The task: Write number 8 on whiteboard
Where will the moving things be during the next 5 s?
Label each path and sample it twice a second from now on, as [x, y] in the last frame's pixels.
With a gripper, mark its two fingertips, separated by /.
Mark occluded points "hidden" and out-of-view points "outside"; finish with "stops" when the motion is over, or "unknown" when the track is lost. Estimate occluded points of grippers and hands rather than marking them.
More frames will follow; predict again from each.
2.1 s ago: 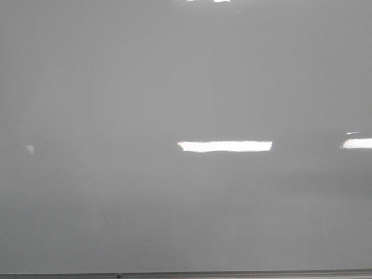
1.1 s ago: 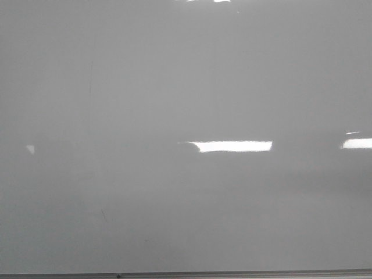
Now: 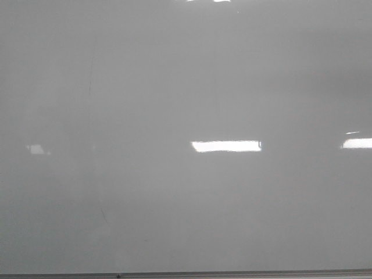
black whiteboard marker with red attachment: hidden hidden hidden hidden hidden hidden hidden [30, 42] [136, 94] [159, 96] [163, 94]
robot's left gripper: outside outside outside outside outside outside outside [23, 60]/[26, 63] [110, 110]/[108, 118] [129, 113]/[127, 122] [135, 110]/[132, 118]
robot's right gripper: outside outside outside outside outside outside outside outside [370, 84]/outside [209, 102]/[225, 74] [192, 92]/[203, 80]

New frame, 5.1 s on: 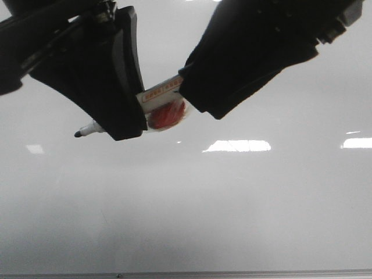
black whiteboard marker with red attachment: [164, 94] [168, 88] [305, 32] [339, 23] [305, 18] [292, 42] [288, 70] [271, 45] [270, 8] [309, 15] [308, 19]
robot's left gripper: [135, 110]/[132, 118] [129, 86]/[122, 111] outside outside outside outside outside outside outside [128, 30]/[131, 51] [249, 38]/[275, 63]
robot's right gripper: [193, 89]/[201, 81] [199, 83]/[206, 76] outside [361, 18]/outside [315, 5]/[327, 7] [278, 22]/[290, 23] [290, 91]/[301, 89] [284, 39]/[296, 40] outside outside outside

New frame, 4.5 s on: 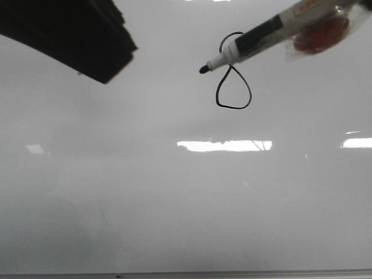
black whiteboard marker with red attachment: [309, 15] [308, 19] [307, 23] [307, 25] hidden hidden hidden hidden hidden hidden hidden
robot's left gripper: [120, 28]/[122, 49] [246, 37]/[272, 61] [270, 56]/[283, 68] [154, 10]/[158, 15] outside outside outside outside outside outside outside

